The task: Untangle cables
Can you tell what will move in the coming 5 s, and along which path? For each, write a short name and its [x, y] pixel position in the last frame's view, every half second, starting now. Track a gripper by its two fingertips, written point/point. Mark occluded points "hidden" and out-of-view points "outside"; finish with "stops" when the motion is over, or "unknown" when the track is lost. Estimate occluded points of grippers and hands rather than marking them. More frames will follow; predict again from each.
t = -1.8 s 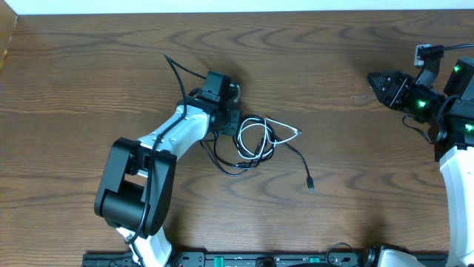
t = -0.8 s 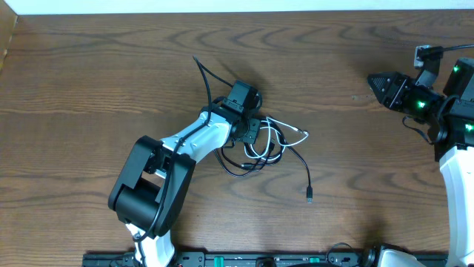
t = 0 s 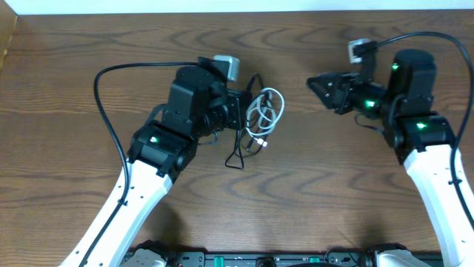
white cable: [264, 114] [259, 113] [290, 106] [315, 122] [273, 104] [268, 105] [263, 105] [266, 105] [268, 106] [268, 110] [265, 113]
loose black cable: [244, 133] [242, 135] [241, 111] [219, 110] [218, 98] [235, 95] [228, 96] [229, 98] [232, 102] [229, 111] [227, 113]
coiled black cable: [254, 121] [251, 122] [256, 116] [229, 120] [221, 106] [236, 109] [227, 109] [230, 110] [234, 112] [232, 119] [230, 120]
robot's left gripper: [249, 95]/[250, 95] [248, 94]/[249, 94] [227, 82]/[228, 82] [191, 84]/[192, 83] [226, 66]/[227, 67] [231, 54]/[231, 54] [231, 54]/[231, 54] [242, 61]/[242, 61] [242, 61]/[242, 61] [235, 77]/[236, 77] [237, 79]/[237, 78]
robot's right gripper: [306, 82]/[315, 80] [264, 101]/[272, 99] [355, 106]/[355, 106] [412, 114]/[412, 114] [329, 75]/[341, 71] [284, 91]/[288, 77] [253, 91]/[262, 77] [242, 77]/[253, 66] [255, 69]/[255, 69] [282, 74]/[292, 70] [257, 106]/[265, 87]

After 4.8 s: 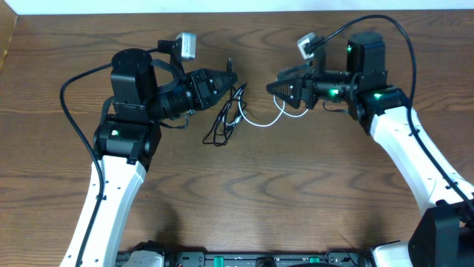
white cable: [267, 111] [262, 117] [276, 115] [318, 103] [293, 118] [281, 137] [281, 144] [267, 151] [247, 168] [243, 171] [243, 171]
loose black cable: [226, 112] [228, 114] [257, 109] [327, 94] [313, 77] [298, 79] [295, 82] [262, 85] [236, 93] [237, 100] [237, 108]
coiled black cable: [228, 119] [233, 122] [258, 116] [312, 95] [301, 106] [292, 122] [290, 127] [268, 131] [250, 146] stops
robot's left gripper: [235, 77]/[236, 77] [239, 81]/[239, 80] [237, 81]/[238, 80] [196, 94]/[197, 93] [203, 75]/[221, 71] [265, 59]/[281, 68] [286, 54]/[287, 54] [243, 37]/[244, 37] [221, 8]/[222, 8] [229, 23]/[230, 23] [244, 38]/[245, 38]
robot's right gripper: [267, 88]/[277, 78] [238, 109]/[245, 87] [283, 69]/[283, 69] [343, 73]/[343, 73] [306, 55]/[306, 55] [307, 64]/[307, 64] [311, 68]/[311, 68] [353, 73]/[353, 73] [292, 94]/[303, 86] [242, 98]/[250, 93] [210, 117]/[223, 115]

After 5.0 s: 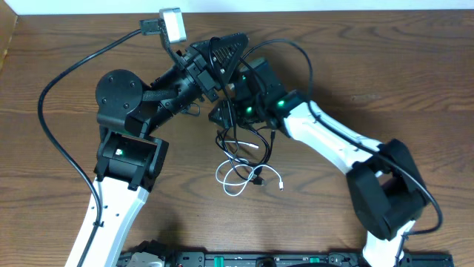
white cable: [243, 171] [241, 173] [239, 174] [238, 173] [237, 172] [236, 172] [236, 171] [239, 146] [234, 136] [226, 149] [228, 151]
loose black cable: [237, 108] [232, 132] [224, 151] [208, 158] [204, 168] [204, 171] [204, 171] [222, 132] [229, 99] [227, 90] [251, 87]
coiled black cable: [248, 148] [246, 150] [244, 152] [244, 152] [243, 152] [243, 152] [243, 152] [252, 133] [251, 123] [229, 158] [226, 162]
robot's left gripper: [244, 38]/[245, 38] [245, 54]/[246, 54] [211, 105]/[212, 104] [141, 121]/[167, 111] [202, 134]/[222, 133] [197, 151]/[209, 151] [208, 153]/[209, 153] [228, 104]/[229, 105] [241, 53]/[241, 54] [231, 42]/[231, 43] [226, 33]/[226, 33]
robot's right gripper: [210, 117]/[223, 115] [231, 118]/[231, 118] [267, 92]/[278, 92] [287, 94]/[303, 95] [288, 97]/[305, 97] [288, 98]/[305, 98] [289, 98]/[305, 98] [267, 95]/[280, 90] [264, 92]/[280, 86] [270, 88]/[282, 81] [256, 84]/[262, 70]

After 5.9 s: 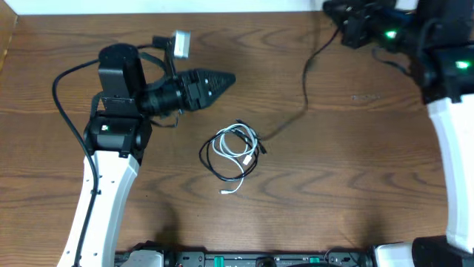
white cable: [236, 148] [250, 144] [258, 142] stops
loose black cable: [306, 82] [344, 56] [367, 41] hidden [464, 63] [441, 58] [425, 54] stops
coiled black cable: [230, 152] [244, 150] [252, 148] stops
robot's left gripper: [225, 80]/[233, 80] [199, 107]/[213, 105] [195, 109]/[210, 107] [195, 109]/[210, 107] [195, 108]/[210, 106] [195, 109]/[210, 107] [203, 120]/[218, 119] [220, 148]/[234, 146] [215, 136]/[227, 136] [217, 135]/[227, 136] [220, 136]/[228, 137]
robot's right gripper: [328, 3]/[328, 3] outside outside outside outside [450, 2]/outside [417, 22]/[443, 42] [357, 38]/[383, 46] [352, 43]/[377, 49] stops

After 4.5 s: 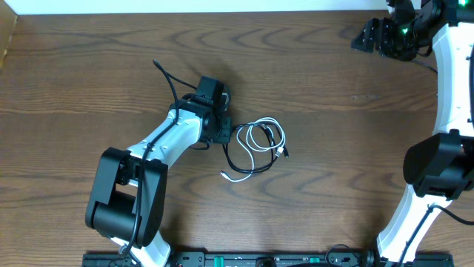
white cable: [258, 142] [258, 142] [255, 141] [252, 141] [250, 142] [249, 142] [254, 128] [263, 110] [301, 53] [366, 39] [426, 72]
coiled black cable: [252, 148] [252, 148] [248, 139] [244, 137] [239, 142] [237, 143] [242, 142] [249, 141] [256, 137] stops
robot's left gripper: [217, 135]/[227, 136] [220, 136]/[228, 137] [225, 145]/[226, 145] [224, 74]/[225, 74] [213, 90]/[215, 90] [216, 102]/[217, 101] [216, 102]/[217, 102] [213, 111]/[225, 109] [219, 115]/[232, 114] stops
robot's right gripper: [353, 44]/[378, 51] [351, 46]/[375, 52] [340, 49]/[363, 54] [299, 60]/[321, 57] [271, 106]/[284, 103] [257, 133]/[266, 133] [261, 107]/[261, 107] [273, 78]/[273, 78] outside outside outside

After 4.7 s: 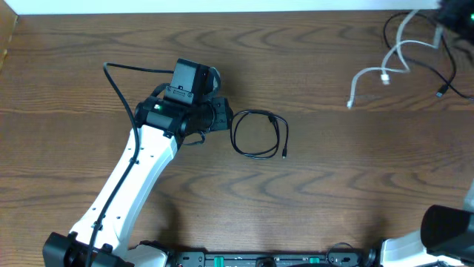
white cable: [394, 53] [448, 84] [469, 96] [468, 96] [468, 96] [468, 96] [468, 96] [468, 97] [469, 100] [469, 103] [469, 104]
coiled black cable: [258, 134] [258, 134] [258, 134] [258, 134] [258, 134] [260, 134] [264, 133] [333, 73] [440, 80] [444, 103] [437, 96]
robot's left gripper: [219, 116]/[232, 115] [219, 116]/[232, 115] [219, 116]/[232, 115] [202, 112]/[216, 109] [186, 113]/[200, 109] [186, 113]/[200, 109] [186, 113]/[200, 109] [186, 113]/[200, 109] [186, 113]/[199, 109] [186, 113]/[199, 109] [180, 115]/[205, 107]
robot's right gripper: outside outside outside [345, 61]/[369, 66] [280, 111]/[295, 107] [274, 128]/[284, 124] [284, 127]/[284, 127] [383, 28]/[383, 28] outside outside [466, 57]/outside

